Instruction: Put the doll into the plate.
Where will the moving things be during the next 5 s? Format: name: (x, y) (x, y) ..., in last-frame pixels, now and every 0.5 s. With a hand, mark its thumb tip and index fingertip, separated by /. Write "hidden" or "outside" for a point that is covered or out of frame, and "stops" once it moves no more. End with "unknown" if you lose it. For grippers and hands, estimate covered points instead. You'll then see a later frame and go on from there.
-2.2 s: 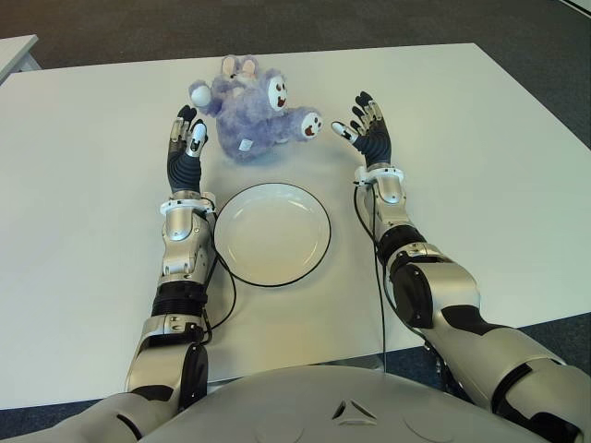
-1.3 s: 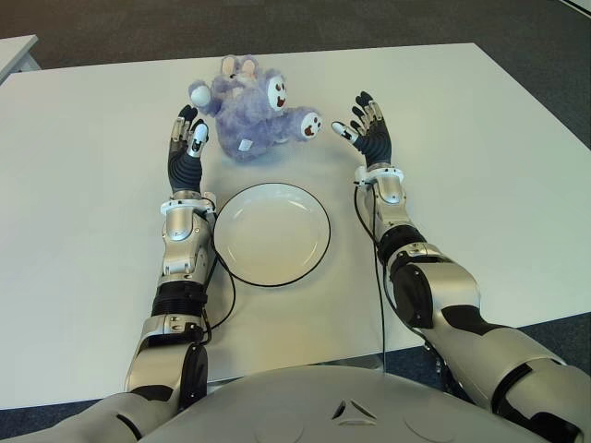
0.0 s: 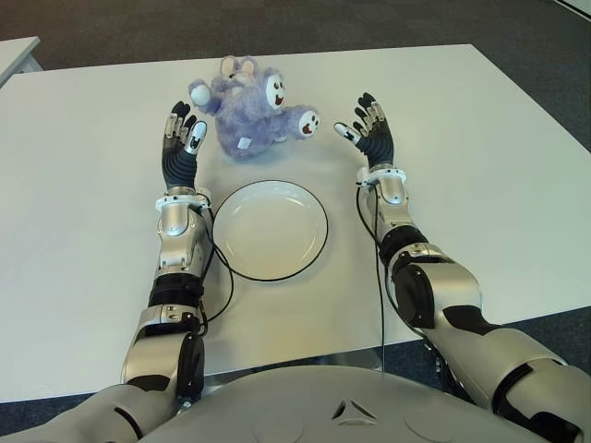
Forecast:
left robot hand: (202, 123)/(186, 105) (199, 123)/(180, 106) (188, 122)/(168, 106) (179, 122)/(158, 108) (172, 123)/(151, 112) (166, 114)/(143, 107) (159, 99)/(135, 93) (151, 82)/(128, 78) (153, 77)/(129, 71) (162, 71)/(136, 61) (176, 72)/(146, 56)

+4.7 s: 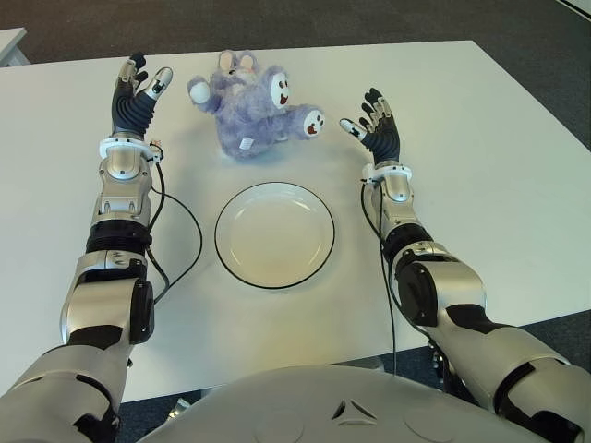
left robot hand: (168, 69)/(140, 57) (181, 74)/(150, 55) (189, 74)/(156, 47) (192, 72)/(159, 40) (193, 75)/(159, 38) (200, 80)/(168, 41) (207, 86)/(177, 44) (212, 86)/(185, 44) (220, 86)/(193, 44) (231, 86)/(203, 44) (242, 82)/(216, 43)

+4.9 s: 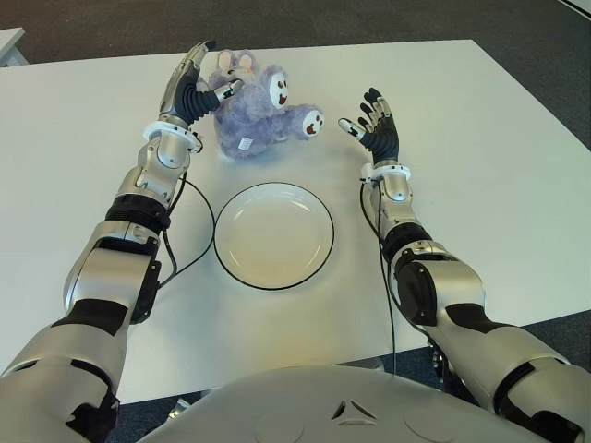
left robot hand: (241, 82)/(215, 42) (245, 81)/(219, 44) (248, 81)/(222, 45) (252, 80)/(226, 46) (252, 80)/(226, 45) (248, 81)/(222, 47) (244, 83)/(219, 49) (243, 84)/(218, 49) (242, 86)/(216, 51) (241, 88)/(215, 55) (241, 92)/(215, 61)

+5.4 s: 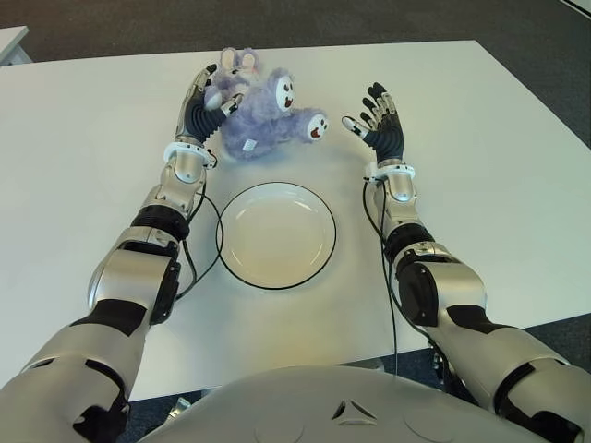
left robot hand: (241, 95)/(215, 66) (245, 96)/(220, 68) (248, 93)/(223, 68) (249, 90)/(225, 66) (241, 89)/(228, 70) (233, 87)/(234, 74) (230, 84)/(236, 76) (230, 83)/(235, 77) (229, 82)/(233, 77) (226, 81)/(230, 76) (223, 79)/(227, 76)
right robot hand: (344, 118)/(377, 84) (345, 116)/(377, 82) (346, 115)/(378, 81) (347, 114)/(379, 80) (347, 113)/(379, 79) (348, 112)/(380, 77) (349, 111)/(382, 76) (350, 110)/(383, 75) (351, 108)/(384, 74) stops

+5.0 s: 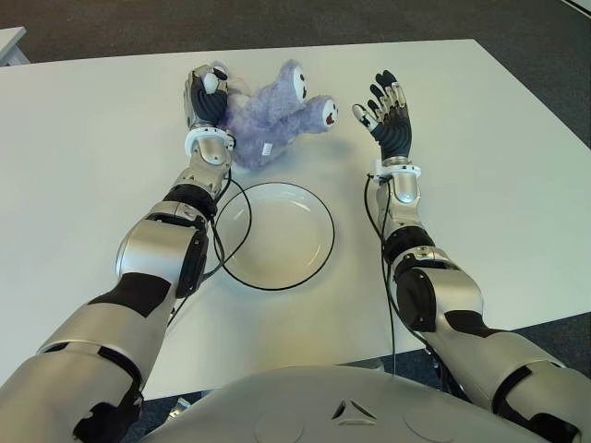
purple plush rabbit doll: (256, 113) (255, 113) (255, 112) (255, 110) (249, 106) (242, 100) (236, 95) (231, 90) (231, 87) (231, 88) (231, 92)
left robot hand: (223, 79)/(227, 76) (222, 77)/(226, 74) (221, 75)/(225, 71) (223, 66)/(227, 63) (218, 58)/(224, 54) (217, 48)/(223, 43) (216, 38)/(222, 32) (215, 27)/(222, 21) stops

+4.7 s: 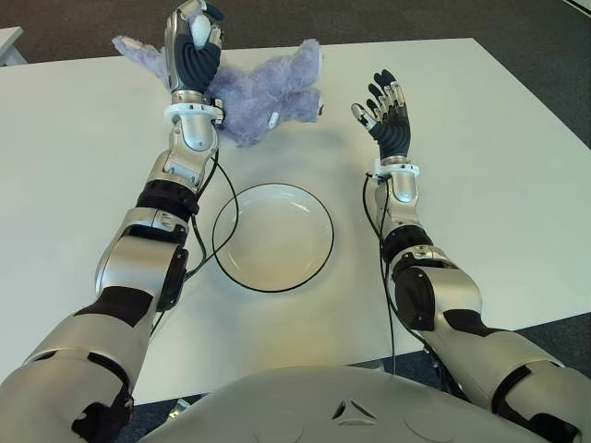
purple plush rabbit doll: (231, 90) (232, 93) (233, 96) (235, 99) (236, 103) (238, 108) (241, 113) (241, 118) (241, 122) (250, 131) (259, 138)
left robot hand: (215, 25)/(223, 17) (216, 28)/(223, 19) (217, 29)/(225, 20) (218, 31)/(226, 21) (219, 34)/(228, 23) (220, 39)/(229, 27) (221, 43)/(231, 32) (220, 48)/(230, 36) (221, 53)/(231, 41) (227, 60)/(238, 48) (235, 67)/(248, 53)

